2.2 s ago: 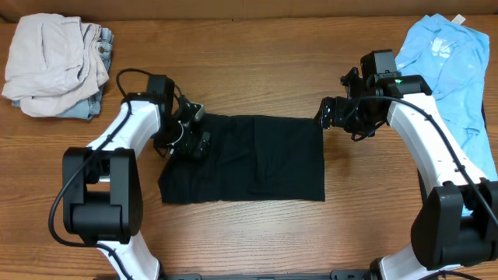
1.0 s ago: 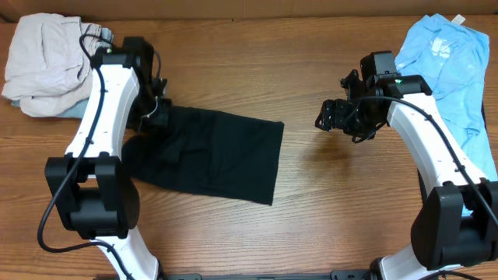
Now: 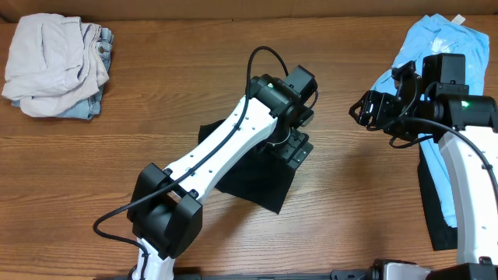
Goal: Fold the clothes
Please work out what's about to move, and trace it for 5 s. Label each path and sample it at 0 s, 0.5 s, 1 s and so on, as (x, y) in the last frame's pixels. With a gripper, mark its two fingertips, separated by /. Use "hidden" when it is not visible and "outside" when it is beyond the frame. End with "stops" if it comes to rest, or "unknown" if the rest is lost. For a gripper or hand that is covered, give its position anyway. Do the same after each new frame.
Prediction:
black garment: (251, 159) (251, 159) (251, 159) (251, 159) (251, 159) (253, 160) (261, 167) (272, 181) (272, 181) (272, 181) (287, 171)
robot's left gripper: (264, 141)/(296, 162) (236, 86)/(276, 94) (164, 67)/(206, 64) (156, 76)/(196, 73) (150, 78)/(190, 76) (137, 77)/(178, 73) (128, 77)/(169, 71) stops
robot's right gripper: (351, 112)/(379, 122) (344, 109)/(372, 115) (241, 130)/(268, 112) (228, 137)/(248, 121) (226, 139)/(238, 128) (241, 147)/(241, 147) (282, 196)/(282, 196) (285, 208)/(302, 205) (271, 169)/(293, 165) (305, 160)/(305, 160) (317, 149)/(338, 151)

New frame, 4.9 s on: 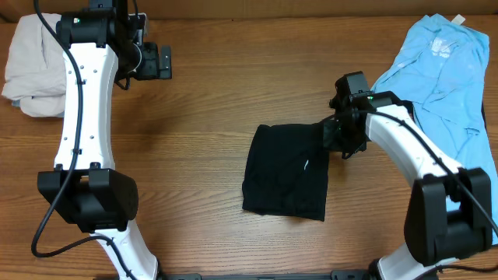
black garment: (287, 171) (287, 171) (287, 171) (288, 171) (292, 173) (294, 174) (289, 172) (282, 169) (266, 150) (249, 129) (243, 122)
robot's left gripper: (128, 75)/(169, 71) (128, 73)/(169, 68) (128, 78)/(169, 73) (128, 79)/(169, 74) (134, 92)/(173, 88) (195, 103)/(231, 111) (261, 161)/(286, 185) (249, 173)/(275, 196) (193, 113)/(223, 131) (249, 109)/(274, 136) (253, 136)/(274, 164)
robot's right gripper: (323, 147)/(335, 148) (298, 159)/(320, 159) (286, 199)/(300, 198) (314, 205)/(314, 205) (336, 213)/(341, 214) (327, 149)/(361, 165) (377, 119)/(405, 145) stops

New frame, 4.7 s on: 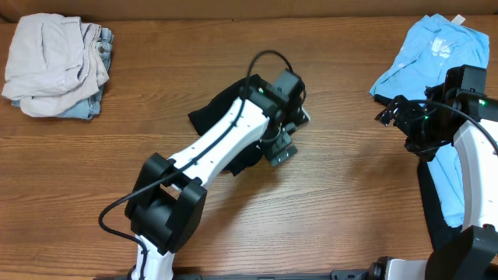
black garment: (243, 122) (243, 122) (243, 122) (228, 103) hidden hidden (10, 20) (21, 49) (33, 61) stops
robot's left gripper: (259, 127)/(281, 156) (252, 136)/(272, 163) (257, 137)/(266, 149) (235, 130)/(236, 130) (211, 54)/(212, 54) (84, 8)/(84, 8) outside (14, 49)/(15, 49) (57, 75)/(90, 68) (30, 40)/(70, 32) (37, 41)/(73, 40)

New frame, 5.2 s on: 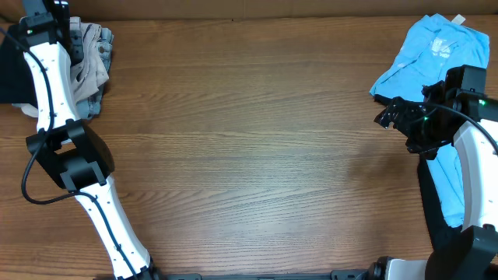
robot's left gripper: (52, 49)/(70, 48) (57, 44)/(57, 44) (56, 45)/(75, 42) (37, 32)/(79, 26) outside/(27, 32) (42, 77)/(75, 63) outside outside stops
robot's right gripper: (376, 121)/(406, 143) (376, 121)/(406, 143) (376, 121)/(406, 143) (376, 121)/(406, 143) (376, 121)/(406, 143) (375, 122)/(406, 144) (410, 86)/(450, 108) (422, 106)/(468, 124) (427, 87)/(475, 101) (380, 127)/(426, 121) (357, 155)/(397, 149)

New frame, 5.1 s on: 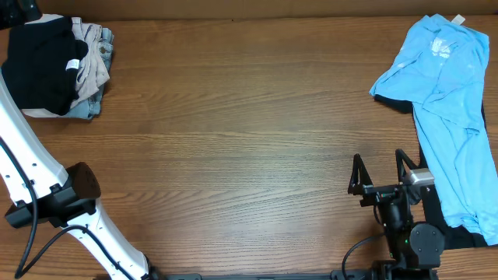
robot's left gripper: outside outside outside (24, 50)/(74, 37) (88, 113)/(144, 115) (119, 146)/(165, 147) (131, 164)/(172, 162) stops

